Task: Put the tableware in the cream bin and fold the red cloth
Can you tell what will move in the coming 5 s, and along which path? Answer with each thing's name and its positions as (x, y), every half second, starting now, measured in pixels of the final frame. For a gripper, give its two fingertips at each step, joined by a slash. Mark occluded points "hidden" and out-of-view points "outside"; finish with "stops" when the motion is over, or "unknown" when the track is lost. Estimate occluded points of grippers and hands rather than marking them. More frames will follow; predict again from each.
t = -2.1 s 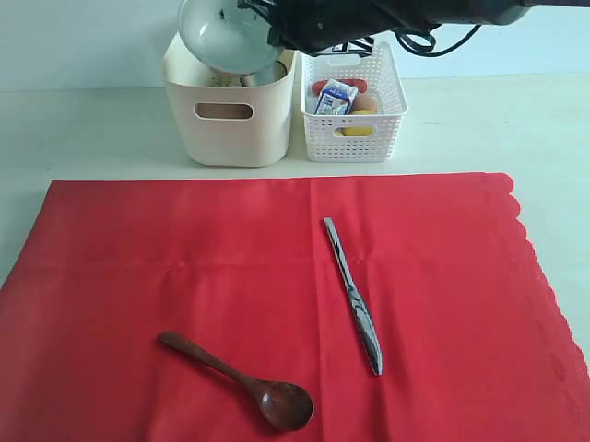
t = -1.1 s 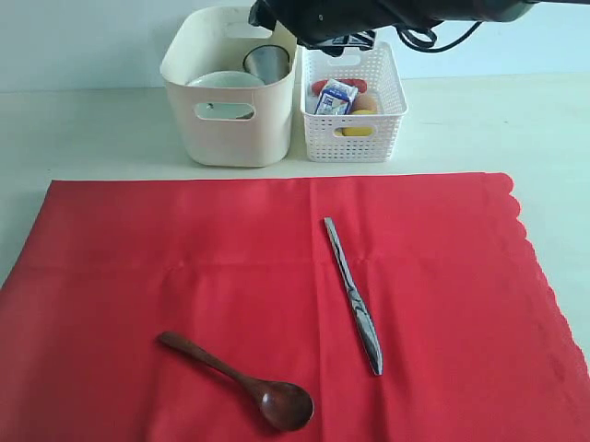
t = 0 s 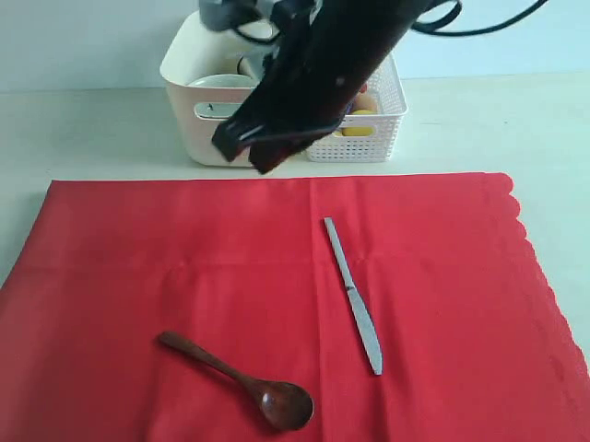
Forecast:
brown wooden spoon: (245, 383) (245, 383) (246, 382) (248, 378) (247, 375) hidden hidden hidden hidden hidden (221, 85)
robot's right gripper: (256, 168)/(260, 166) (188, 352)/(210, 323) (226, 399)/(248, 365) (238, 388)/(247, 373) (225, 366)/(234, 351) (194, 264)/(202, 249) (133, 44)/(145, 33) outside outside outside/(232, 2) outside

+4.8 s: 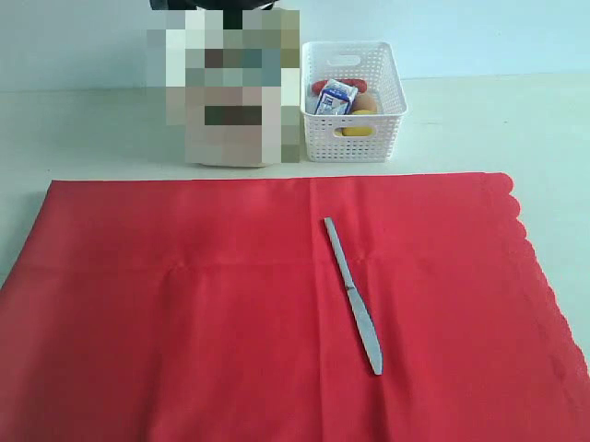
steel table knife: (354, 296) (354, 296) (354, 296) (354, 296) (353, 296) (357, 296) (336, 213) (305, 103) (259, 14) (242, 17) (239, 64)
robot's right gripper: outside (212, 10)/outside (304, 169)/(349, 147) (317, 264)/(361, 248) (318, 279)/(351, 265) (331, 273)/(339, 269) (321, 217)/(330, 214) (282, 71)/(293, 68) outside outside outside

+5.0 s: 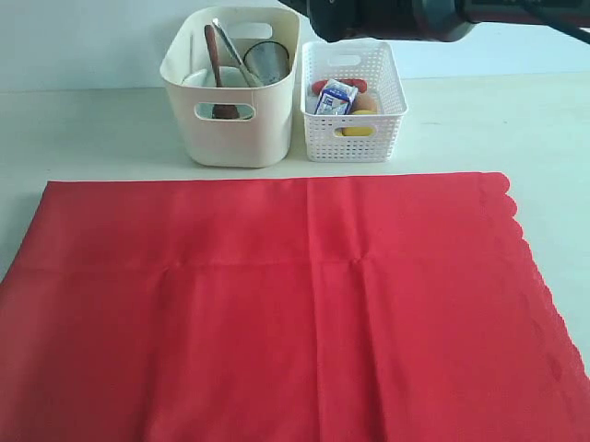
steel table knife: (239, 64) (207, 99) stops
robot's left gripper: outside outside outside outside outside outside outside outside outside outside/(8, 240) (17, 300)/(72, 288)
robot's right gripper: outside outside outside outside (489, 137)/(489, 137) (491, 203)/(491, 203) (469, 191)/(470, 191) (445, 178)/(446, 178) (440, 183)/(441, 183) stops

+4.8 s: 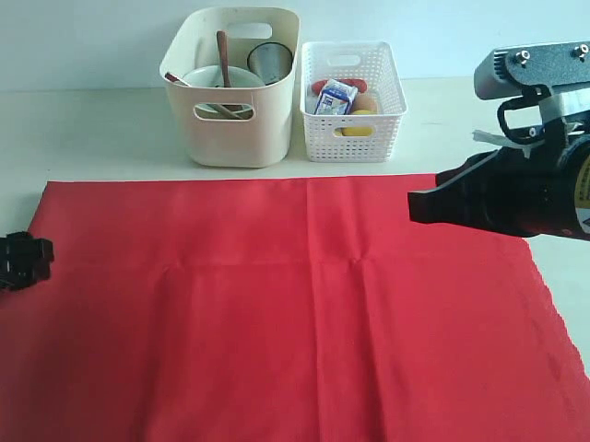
red scalloped cloth: (288, 313) (272, 312) (256, 311) (267, 307) (286, 301) (304, 295) (341, 300) (370, 306) (369, 315) stops
robot's left gripper: (1, 285)/(67, 270) (48, 289)/(53, 288) outside (21, 200)/(27, 200) (147, 119)/(152, 120) (323, 145)/(329, 148) (426, 171)/(431, 174) (445, 190)/(493, 210) (403, 202)/(475, 245) (307, 236)/(309, 237) (335, 319)/(337, 321)
robot's right gripper: (440, 183)/(440, 182) (440, 183)/(440, 182) (428, 249)/(428, 248) (418, 314)/(418, 313) (432, 188)/(432, 188) (538, 91)/(538, 91) (552, 112)/(553, 112) (554, 109)/(555, 109) (560, 102)/(561, 102) stops

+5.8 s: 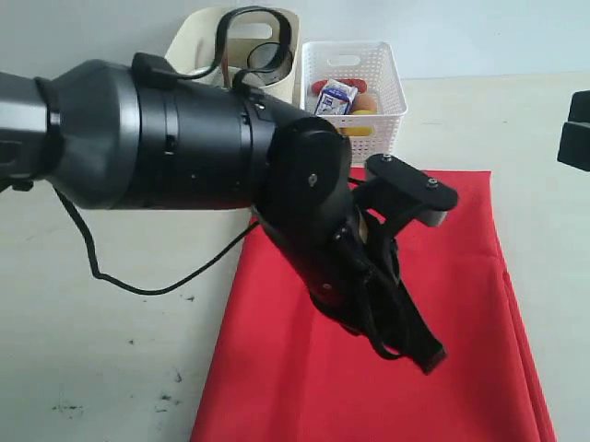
red scalloped cloth: (376, 315) (376, 315) (376, 315) (449, 308) (496, 303) (504, 300) (512, 296) (525, 292) (529, 277) (518, 241) (512, 211)
robot's left gripper: (415, 338)/(417, 340) (178, 160)/(181, 161) (35, 146)/(37, 147) (28, 166)/(30, 167) (28, 166)/(30, 167) (29, 161)/(32, 162) (29, 160)/(32, 161) (28, 164)/(31, 165) (27, 169)/(29, 170) (27, 164)/(30, 165) (27, 164)/(30, 165)
robot's right gripper: (575, 106)/(575, 106) (451, 230)/(451, 230) (388, 312)/(388, 312) (453, 326)/(453, 326) (568, 301)/(569, 301) (460, 262)/(460, 262) (475, 267)/(475, 267) (528, 252)/(528, 252) outside outside outside

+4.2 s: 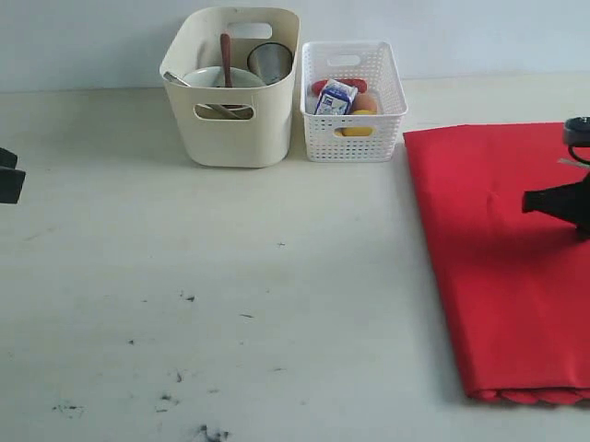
red scalloped cloth: (522, 259) (516, 229) (510, 199) (505, 171) (503, 161) stops
robot's left gripper: (27, 166)/(30, 167) (27, 164)/(30, 165) (27, 164)/(30, 165) (26, 166)/(29, 167) (2, 140)/(4, 141) outside outside outside outside outside outside
robot's right gripper: (583, 238)/(583, 238) outside (564, 245)/(564, 245) (531, 139)/(532, 139) outside outside stops

